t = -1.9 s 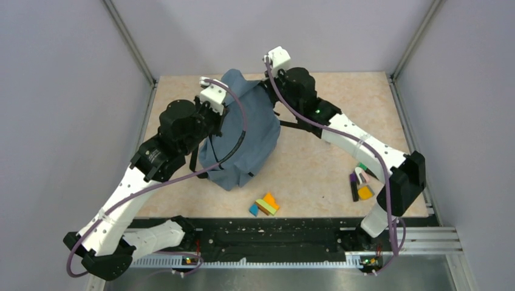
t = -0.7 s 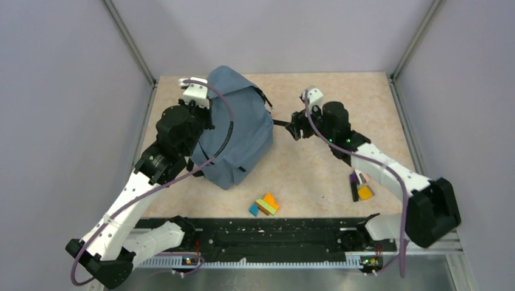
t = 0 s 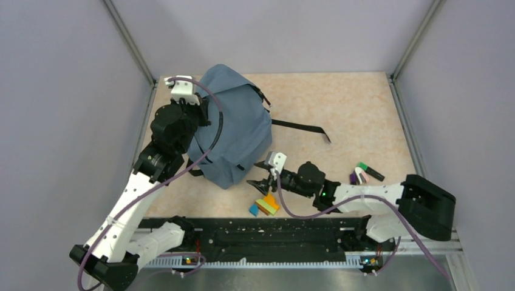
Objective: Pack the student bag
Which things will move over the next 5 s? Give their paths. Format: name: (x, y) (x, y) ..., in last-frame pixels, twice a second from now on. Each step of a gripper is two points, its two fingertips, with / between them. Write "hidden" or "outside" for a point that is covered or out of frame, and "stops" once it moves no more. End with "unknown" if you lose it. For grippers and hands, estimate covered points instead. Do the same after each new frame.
robot's right gripper: (247, 179)/(253, 164) (237, 166)/(243, 157) (243, 159)/(243, 158) (255, 152)/(256, 150) (252, 157)/(255, 153) (254, 160)/(257, 155) (256, 156)/(257, 154) (259, 151)/(260, 150) (265, 132)/(265, 132) (272, 110)/(273, 110) (278, 106)/(283, 104)

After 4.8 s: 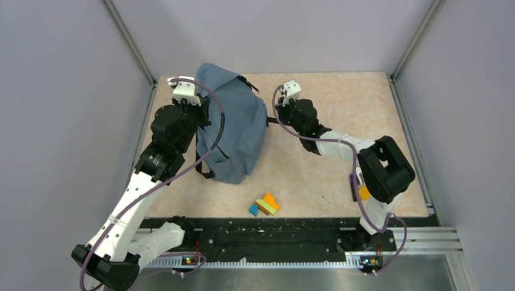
robot's left gripper: (207, 98)/(208, 98) (205, 98)/(209, 98) (234, 73)/(252, 82) (273, 120)/(287, 129) (251, 123)/(267, 130) (253, 128)/(270, 140) (250, 127)/(260, 133) (252, 128)/(253, 128) stops
robot's right gripper: (276, 105)/(276, 105) (279, 120)/(291, 115) (264, 140)/(273, 135) (267, 139)/(276, 134) (275, 132)/(286, 128) (269, 123)/(280, 117) (267, 122)/(277, 118) (279, 125)/(279, 124) (285, 127)/(299, 123) (323, 137)/(345, 140) (344, 162)/(362, 170)

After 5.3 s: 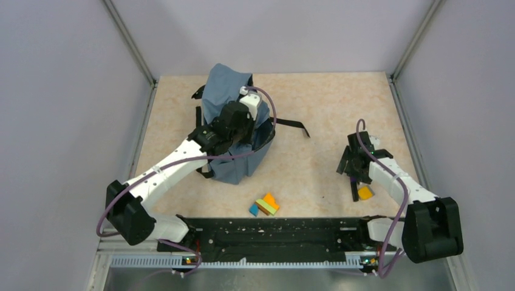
black highlighter with purple cap: (354, 187) (352, 189) (349, 191) (346, 193) (344, 194) (337, 194) (323, 184) (300, 154) (275, 129) (262, 133) (258, 138)
robot's right gripper: (343, 173)/(360, 179) (342, 176)/(356, 180) (339, 179)/(349, 182) (336, 177)/(348, 181) (334, 181)/(349, 186) (330, 189)/(339, 191) (323, 183)/(328, 185) (299, 147)/(304, 147) (271, 114)/(276, 113) (258, 126)/(263, 124) (256, 136)/(262, 134)

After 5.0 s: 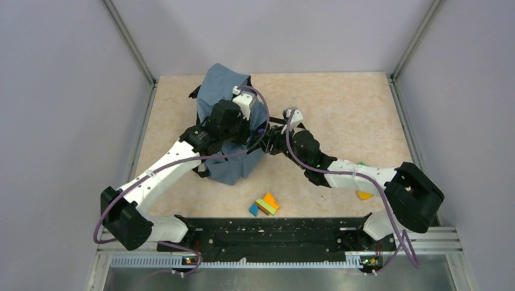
small white and pink stapler: hidden hidden hidden hidden hidden hidden hidden hidden (275, 139) (257, 139) (256, 136)
robot's right gripper: (256, 136)/(263, 134) (262, 135)/(275, 131) (322, 144)/(338, 148) (344, 160)/(360, 169) (334, 166)/(348, 172) (337, 168)/(343, 170) (342, 167)/(343, 168) (328, 159)/(329, 159) (271, 148)/(272, 148) (259, 148)/(259, 148) (259, 146)/(260, 145)

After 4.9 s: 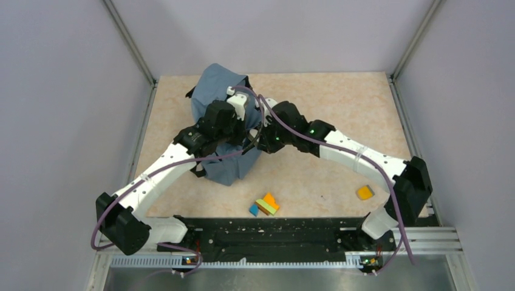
orange square eraser: (365, 192) (365, 192) (365, 192) (365, 192) (365, 192) (365, 192) (365, 192) (365, 192) (364, 192) (363, 192) (353, 184)
robot's right gripper: (259, 146)/(260, 146) (262, 140)/(263, 140) (262, 142)/(263, 141) (260, 144)/(260, 143) (259, 147)/(265, 145) (263, 140)/(276, 135) (339, 139)/(358, 146) (372, 167)/(387, 187) (365, 178)/(378, 199) (360, 183)/(370, 196) (356, 181)/(363, 188)

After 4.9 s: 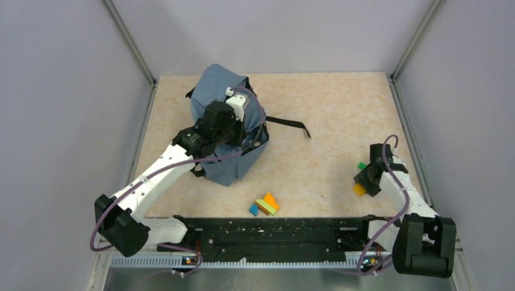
orange square eraser: (360, 189) (304, 148) (264, 137) (254, 139) stops
robot's right gripper: (359, 183)/(366, 191) (305, 137)/(313, 138) (256, 130)/(264, 125) (249, 135)/(256, 129) (244, 136)/(255, 126) (293, 121)/(314, 120) (353, 146)/(375, 155) (355, 155)/(375, 165) (352, 163)/(372, 174) (356, 171)/(368, 179) (360, 170)/(363, 172)

